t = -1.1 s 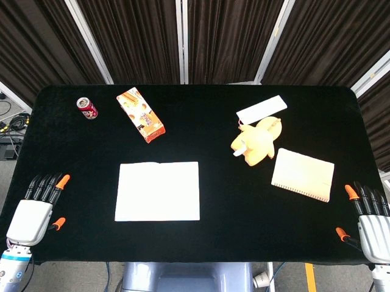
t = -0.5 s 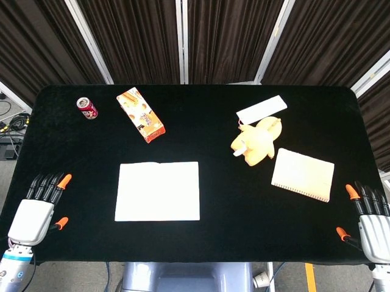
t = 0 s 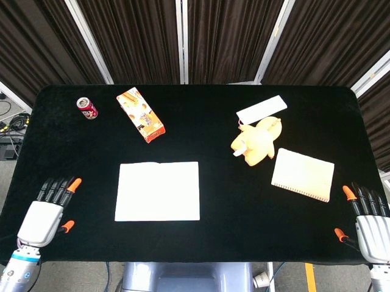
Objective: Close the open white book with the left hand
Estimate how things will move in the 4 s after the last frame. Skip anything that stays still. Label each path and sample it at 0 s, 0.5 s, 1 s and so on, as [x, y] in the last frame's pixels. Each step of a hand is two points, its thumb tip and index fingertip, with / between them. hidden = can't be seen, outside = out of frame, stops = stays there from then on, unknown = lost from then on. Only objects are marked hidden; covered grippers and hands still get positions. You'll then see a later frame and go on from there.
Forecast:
white book: [158, 192] [158, 192] [158, 192] [158, 192] [158, 191] [158, 191] [160, 190] [166, 189] [174, 189]
left robot hand: [73, 221]/[80, 179] [102, 224]/[116, 192] [118, 229]/[135, 196] [122, 224]/[139, 191] [126, 222]/[143, 191] [128, 219]/[145, 189] [132, 218]/[150, 189] [137, 215]/[154, 183] [146, 210]/[164, 178]
right robot hand: [336, 229]/[344, 186] [336, 228]/[346, 186] [338, 228]/[349, 185] [339, 228]/[351, 185] [339, 228]/[351, 185] [339, 228]/[351, 186] [339, 228]/[351, 186] [340, 228]/[352, 185] [343, 228]/[356, 185]

